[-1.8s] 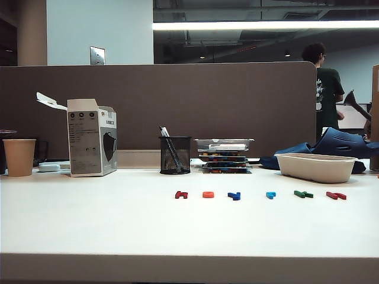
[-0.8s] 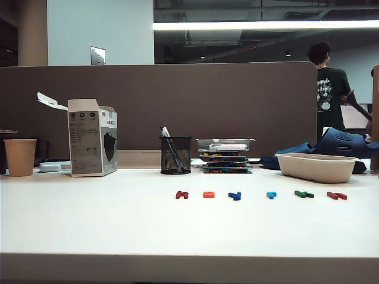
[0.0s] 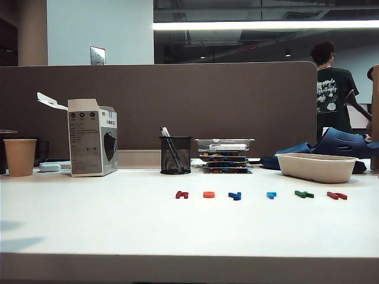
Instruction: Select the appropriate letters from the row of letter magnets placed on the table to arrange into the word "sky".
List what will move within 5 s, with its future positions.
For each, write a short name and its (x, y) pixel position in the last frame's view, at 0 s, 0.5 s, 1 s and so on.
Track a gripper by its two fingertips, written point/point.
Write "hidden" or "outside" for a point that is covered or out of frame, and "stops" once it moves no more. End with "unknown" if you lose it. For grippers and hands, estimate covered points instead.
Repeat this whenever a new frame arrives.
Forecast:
robot's right gripper: outside outside outside outside outside (208, 85)/(230, 94) (201, 150)/(223, 155) (201, 176)/(223, 180) (195, 178)/(217, 182) (195, 189)/(216, 193) (198, 193)/(219, 194)

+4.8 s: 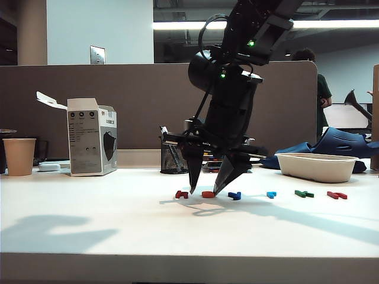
orange letter s magnet: (208, 195) (210, 195) (211, 195) (216, 200) (217, 209) (212, 216) (214, 216) (223, 215) stops
robot's right gripper: (194, 191)/(215, 194) (199, 194)/(219, 196) (205, 196)/(215, 197) (209, 201)/(219, 201) (213, 218)/(225, 218) (201, 227)/(221, 226) (208, 218)/(240, 216) (217, 158)/(245, 161) (275, 165)/(300, 165) (288, 189)/(313, 188) (288, 194)/(309, 194)

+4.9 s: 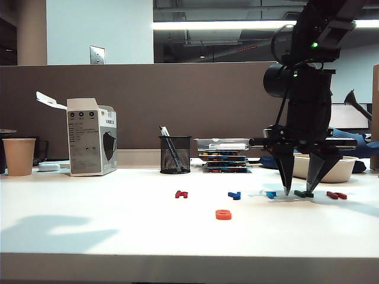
green letter k magnet: (303, 194) (302, 194) (305, 197) (306, 204) (277, 212) (259, 216) stops
robot's right gripper: (288, 193)/(309, 193) (292, 195)/(308, 195) (301, 197)/(311, 197) (299, 206)/(310, 205) (265, 213)/(277, 213) (243, 217)/(255, 217) (250, 216)/(263, 215) (248, 216)/(266, 215) (250, 215)/(273, 214) (245, 189)/(268, 190) (233, 159)/(254, 163)

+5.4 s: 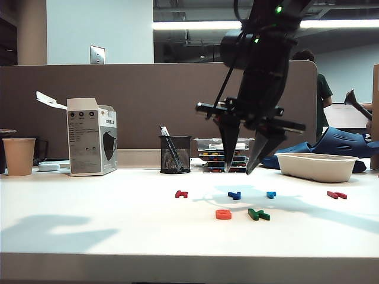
dark blue letter y magnet: (235, 196) (235, 196) (235, 196) (235, 196) (238, 196) (239, 196) (240, 197) (244, 199) stops
robot's right gripper: (226, 170)/(245, 173) (230, 194)/(249, 196) (232, 194)/(246, 196) (232, 195)/(247, 197) (238, 198)/(245, 198) (240, 198)/(245, 199) (247, 203)/(252, 203) (254, 205)/(260, 205) (268, 207)/(276, 207) (259, 189)/(277, 189) (235, 179)/(248, 180)

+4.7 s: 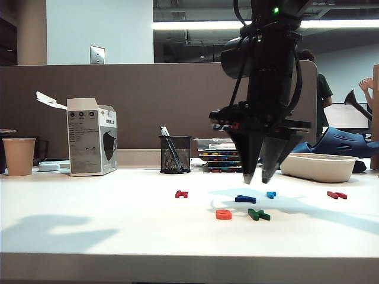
dark blue letter y magnet: (245, 199) (245, 199) (245, 199) (241, 199) (241, 202) (256, 205) (282, 209) (271, 206) (261, 204) stops
robot's right gripper: (247, 181)/(263, 181) (237, 191)/(250, 191) (241, 199)/(254, 198) (246, 200)/(250, 200) (252, 203)/(253, 203) (269, 207)/(271, 208) (303, 212)/(304, 212) (316, 219)/(317, 219) (237, 165)/(244, 168) (244, 196)/(251, 199) (249, 204)/(256, 207)

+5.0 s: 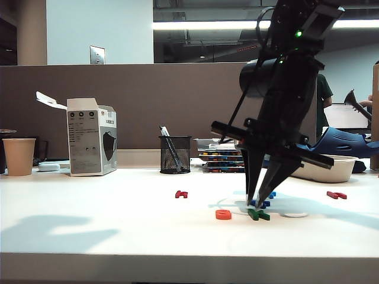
dark blue letter y magnet: (259, 204) (259, 204) (257, 201) (257, 199) (257, 199) (257, 199) (257, 199) (258, 200) (263, 201) (271, 204) (287, 209)
robot's right gripper: (248, 203)/(256, 206) (264, 207)/(271, 209) (266, 204)/(273, 205) (277, 199)/(284, 201) (256, 177)/(263, 179) (247, 169)/(260, 173) (247, 185)/(260, 189) (246, 192)/(258, 196) (245, 194)/(257, 198) (254, 199)/(266, 202) (268, 204)/(281, 207)

